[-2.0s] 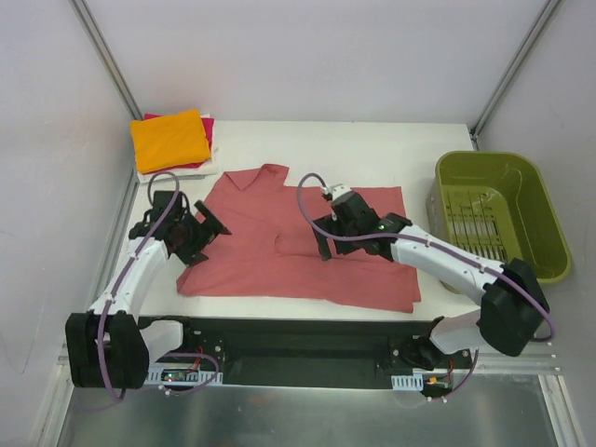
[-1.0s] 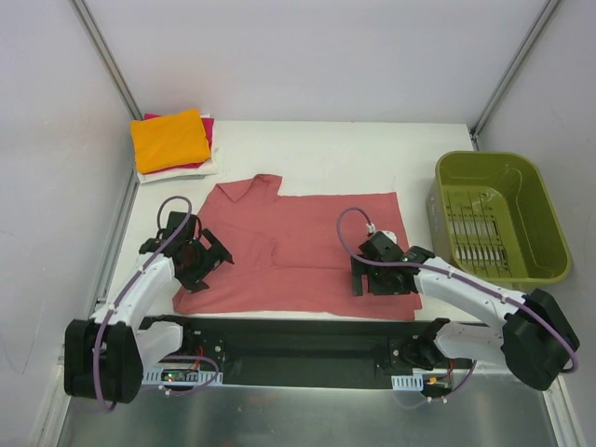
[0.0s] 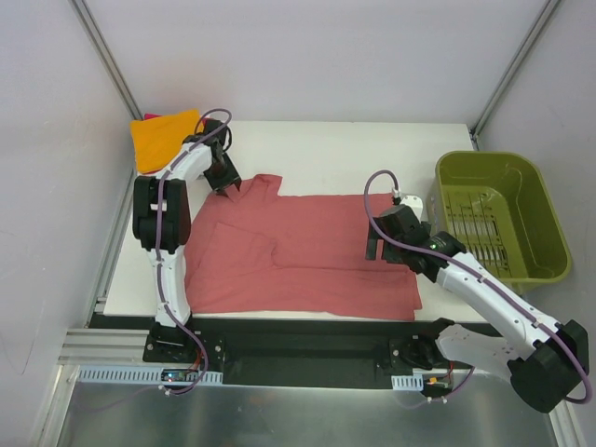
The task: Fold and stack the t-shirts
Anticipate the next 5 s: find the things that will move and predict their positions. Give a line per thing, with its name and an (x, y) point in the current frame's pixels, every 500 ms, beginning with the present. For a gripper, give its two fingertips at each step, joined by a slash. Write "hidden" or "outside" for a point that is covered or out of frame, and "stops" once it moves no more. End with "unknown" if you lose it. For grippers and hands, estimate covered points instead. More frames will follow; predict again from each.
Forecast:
salmon-red t-shirt: (300, 251) (300, 251) (300, 251) (300, 254) (300, 254) (300, 254) (300, 255) (301, 257) (301, 267) (303, 270) (302, 274)
robot's left gripper: (229, 194)/(238, 189) (235, 201)/(241, 198) (236, 196)/(237, 196) (228, 197)/(228, 196) (226, 209)/(226, 209) (226, 211)/(227, 210) (226, 208)/(226, 208) (222, 212)/(222, 212) (211, 227)/(211, 226) (206, 241)/(207, 241) (197, 291)/(204, 286)
robot's right gripper: (372, 249)/(406, 252) (373, 249)/(407, 252) (375, 250)/(409, 253) (376, 203)/(408, 209) (376, 177)/(403, 184) (383, 188)/(399, 192) (391, 195)/(395, 196) (396, 197)/(396, 197) (410, 210)/(410, 210) (417, 218)/(417, 218) (411, 261)/(416, 262)

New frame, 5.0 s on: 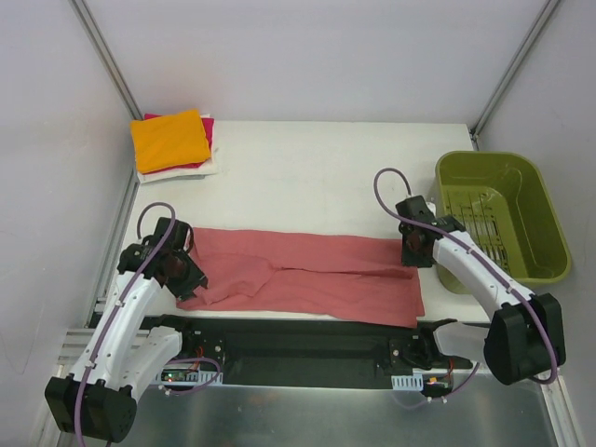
salmon-red t-shirt: (302, 275) (302, 275) (321, 268) (340, 240) (337, 236) (334, 231) (334, 231) (332, 225) (328, 210) stops
robot's left gripper: (195, 294)/(204, 286) (205, 277)/(230, 253) (240, 263)/(262, 241) (312, 169)/(329, 150) (320, 152)/(333, 133) (312, 110)/(331, 92) (294, 167)/(317, 155) (262, 257)/(286, 244) (261, 263)/(285, 249) (273, 279)/(299, 269) (297, 284)/(299, 284)
robot's right gripper: (409, 264)/(418, 264) (365, 257)/(397, 256) (344, 270)/(373, 268) (330, 293)/(357, 288) (307, 284)/(333, 274) (329, 270)/(360, 263) (336, 266)/(368, 260) (314, 240)/(343, 236) (303, 209)/(331, 206) (338, 218)/(369, 219) (363, 274)/(394, 278)

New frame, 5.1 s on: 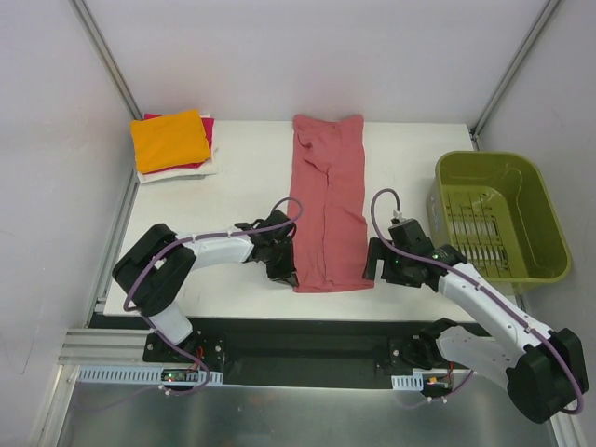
salmon-red t-shirt: (328, 208) (328, 208) (328, 208) (328, 209) (327, 217) (328, 219) (329, 203) (329, 194) stops
robot's left gripper: (298, 284)/(298, 284) (296, 284)/(297, 284) (297, 285)/(297, 285) (296, 285)/(297, 285) (291, 293)/(292, 293) (291, 289)/(291, 289) (299, 236)/(300, 236) (301, 194)/(301, 194) (298, 191)/(306, 188) (273, 214)/(299, 205) (247, 257)/(274, 246)
robot's right gripper: (364, 275)/(395, 281) (361, 288)/(391, 293) (360, 290)/(378, 293) (366, 287)/(372, 288) (362, 301)/(362, 301) (359, 312)/(359, 312) (366, 251)/(366, 251) (374, 210)/(374, 210) (368, 201)/(378, 202) (352, 217)/(381, 217) (295, 203)/(319, 199)

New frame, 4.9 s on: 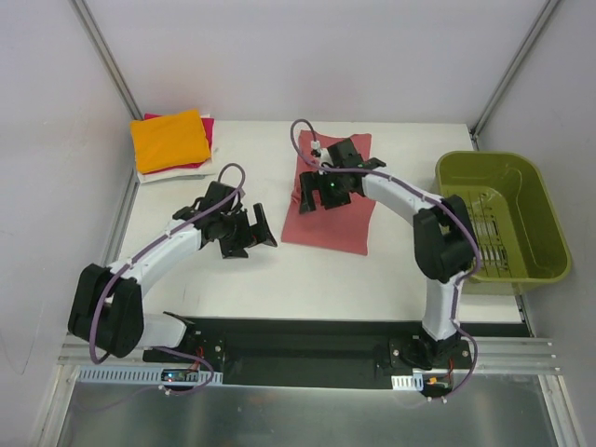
salmon-red t-shirt: (330, 193) (331, 193) (331, 193) (330, 193) (326, 201) (313, 251) (311, 253) (312, 246) stops
robot's left gripper: (249, 253)/(276, 243) (244, 259)/(271, 248) (235, 259)/(263, 247) (216, 259)/(244, 244) (213, 264)/(241, 249) (192, 253)/(223, 237) (186, 253)/(218, 236) (187, 254)/(219, 237) (199, 251)/(229, 234) (246, 228)/(271, 214) (294, 233)/(320, 226)
robot's right gripper: (301, 212)/(326, 207) (298, 176)/(322, 172) (316, 231)/(335, 209) (324, 257)/(332, 243) (326, 244)/(327, 242) (294, 299)/(295, 299) (311, 261)/(311, 261) (322, 225)/(322, 225) (330, 208)/(348, 198) (348, 218)/(375, 213) (333, 230)/(357, 231)

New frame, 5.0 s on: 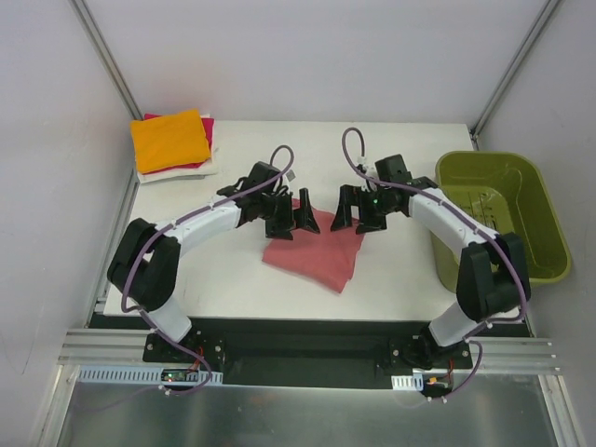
salmon-red t-shirt: (314, 245) (313, 245) (308, 249) (308, 249) (314, 250) (306, 241) (246, 185) (214, 139) (197, 125) (190, 133) (180, 134)
robot's left gripper: (294, 236)/(319, 229) (285, 259)/(310, 250) (267, 245)/(294, 237) (258, 238)/(284, 228) (286, 242)/(288, 241) (279, 224)/(280, 224) (227, 161)/(228, 161) (194, 105)/(195, 105) (177, 94)/(178, 95) (166, 113)/(167, 113) (144, 120)/(145, 120)
robot's right gripper: (332, 229)/(356, 231) (331, 221)/(356, 222) (354, 197)/(384, 194) (384, 234)/(417, 234) (391, 241)/(426, 243) (395, 246)/(430, 246) (401, 244)/(436, 245) (400, 245)/(435, 246) (399, 242)/(434, 242) (393, 237)/(428, 238) (395, 235)/(430, 237)

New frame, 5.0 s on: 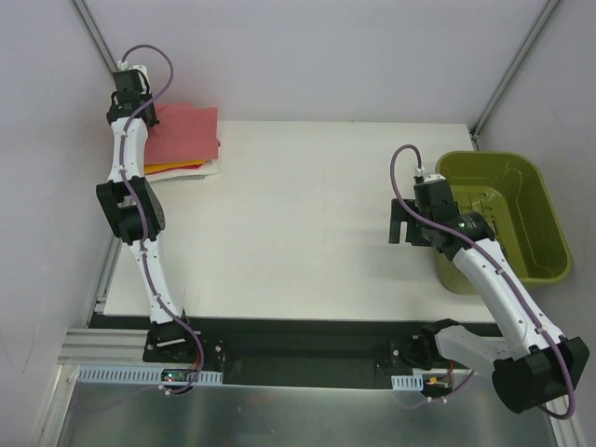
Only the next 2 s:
robot's left gripper: (144, 120)/(145, 120) (126, 130)/(143, 128) (122, 142)/(152, 134) (136, 167)/(163, 150) (183, 193)/(210, 177)
robot's right gripper: (395, 235)/(430, 237) (394, 234)/(430, 235) (393, 239)/(428, 240) (389, 251)/(424, 251) (379, 248)/(411, 247)

